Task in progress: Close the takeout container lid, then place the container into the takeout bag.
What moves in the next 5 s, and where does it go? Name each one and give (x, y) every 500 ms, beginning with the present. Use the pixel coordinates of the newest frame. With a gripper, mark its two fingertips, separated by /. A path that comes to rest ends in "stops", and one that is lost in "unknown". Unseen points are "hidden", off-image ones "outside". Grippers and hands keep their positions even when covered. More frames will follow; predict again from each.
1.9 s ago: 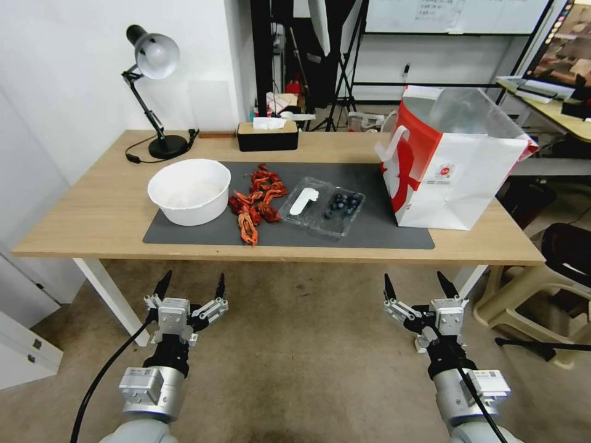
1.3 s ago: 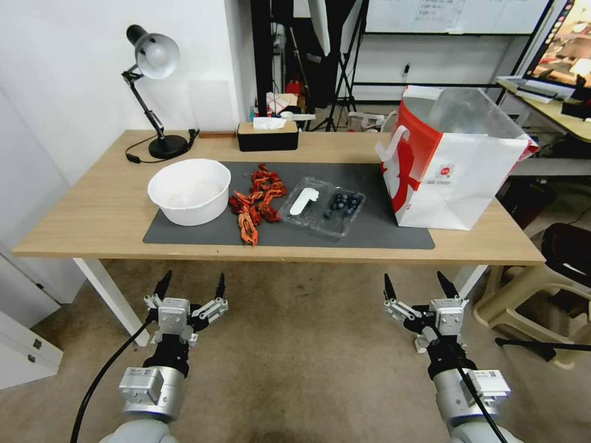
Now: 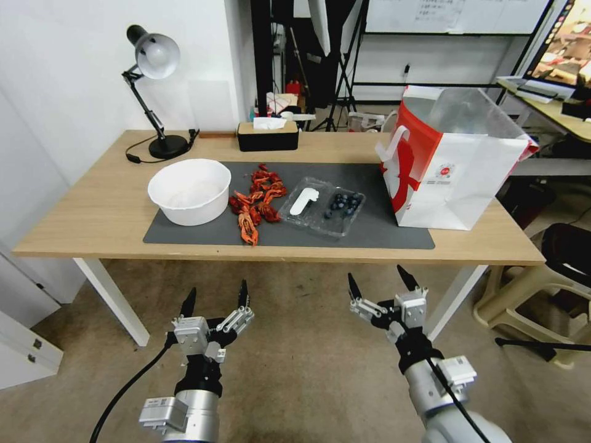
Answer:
robot's left gripper: (197, 288)/(244, 281) (213, 289)/(258, 286) (211, 289)/(256, 287) (209, 290)/(253, 287) (208, 290)/(253, 288) (208, 291)/(252, 288) (204, 290)/(249, 286) stops
robot's right gripper: (397, 267)/(350, 276) (402, 242)/(357, 250) (395, 223)/(354, 227) (378, 220)/(339, 222) (379, 219)/(341, 221) (380, 224)/(342, 224) (383, 224)/(346, 223) (392, 223)/(355, 222) (397, 225)/(359, 224) (393, 221)/(355, 220) (397, 208)/(357, 209)

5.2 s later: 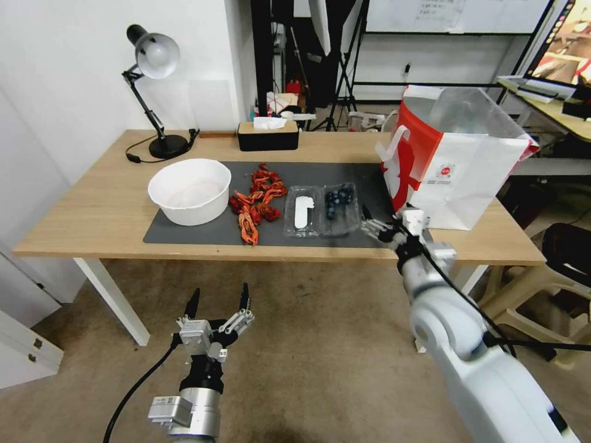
robot's left gripper: (201, 289)/(246, 284) (203, 290)/(247, 285) (203, 292)/(248, 286) (208, 290)/(252, 285) (241, 261)/(270, 248) (285, 248)/(308, 223) (303, 237)/(327, 212) (312, 239)/(337, 215) (319, 239)/(345, 217) (315, 240)/(339, 216) (311, 239)/(335, 214)
robot's right gripper: (405, 204)/(364, 205) (424, 226)/(377, 231) (434, 278)/(387, 279) (433, 288)/(387, 288) (435, 284)/(388, 286) (423, 293)/(375, 296) (422, 296)/(373, 299) (419, 298)/(371, 300) (416, 299)/(369, 301) (414, 300)/(367, 301) (411, 302)/(365, 303)

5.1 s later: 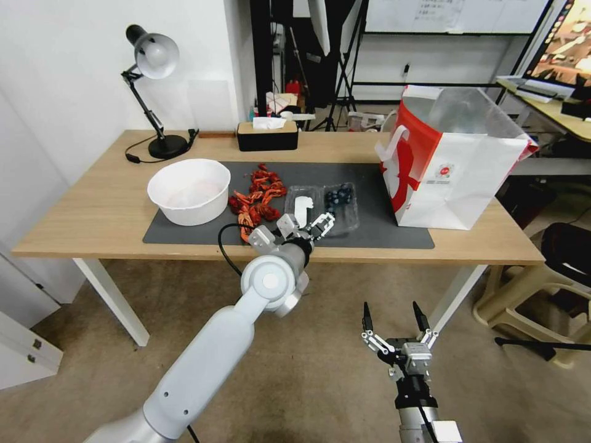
clear plastic blueberry container: (321, 210) (326, 208) (331, 205) (335, 203) (338, 203) (341, 203) (343, 204) stops
robot's left gripper: (311, 238)/(334, 214) (310, 228)/(331, 203) (314, 219)/(339, 199) (319, 205)/(348, 190) (336, 202)/(368, 199) (349, 207)/(379, 204) (353, 210)/(380, 196) (357, 213)/(369, 207) (355, 215)/(356, 215) (352, 218)/(352, 218) (349, 220)/(350, 220)
robot's right gripper: (411, 302)/(365, 304) (406, 307)/(360, 309) (407, 308)/(361, 310) (409, 308)/(362, 310) (409, 307)/(363, 309) (408, 308)/(362, 309) (410, 308)/(363, 309) (409, 306)/(363, 306) (414, 269)/(371, 267) (423, 224)/(391, 211) (405, 207)/(381, 188)

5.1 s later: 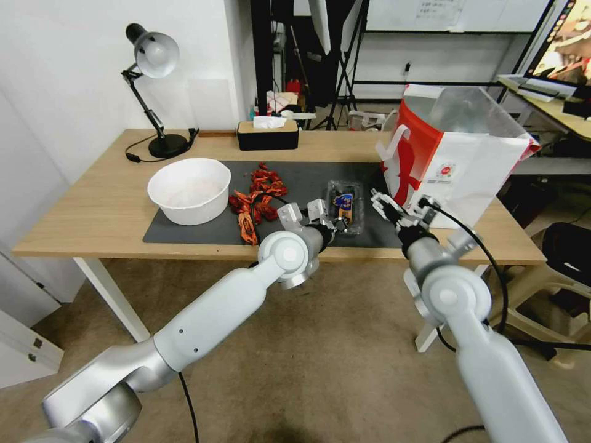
clear plastic blueberry container: (344, 208) (344, 208) (344, 208) (343, 208) (342, 208) (341, 208) (340, 209) (334, 207) (330, 201) (338, 160) (402, 97)
robot's left gripper: (349, 220)/(350, 220) (347, 219)/(347, 219) (346, 217)/(346, 217) (345, 217)/(346, 217) (344, 215)/(344, 215) (340, 210)/(340, 210) (296, 203)/(296, 203) (253, 227)/(268, 228) (215, 259)/(252, 265) (202, 269)/(241, 271) (198, 274)/(237, 273)
robot's right gripper: (401, 204)/(376, 185) (377, 202)/(354, 181) (364, 211)/(340, 191) (355, 214)/(332, 196) (349, 213)/(337, 204) (343, 210)/(343, 210) (345, 207)/(345, 206) (338, 202)/(338, 202) (336, 200)/(336, 200) (333, 172)/(333, 172) (397, 78)/(397, 78)

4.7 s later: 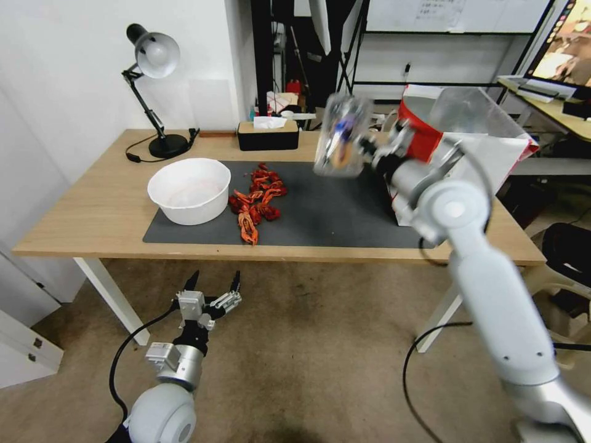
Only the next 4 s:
clear plastic blueberry container: (344, 135) (441, 72) (489, 63) (446, 113) hidden hidden hidden hidden hidden
robot's right gripper: (338, 151)/(338, 151) (460, 50)/(460, 50) (498, 59)/(498, 59) (470, 106)/(461, 95) (468, 104)/(445, 81) (456, 124)/(412, 129) (452, 199)/(408, 204) (441, 252)/(399, 253) (437, 266)/(397, 264)

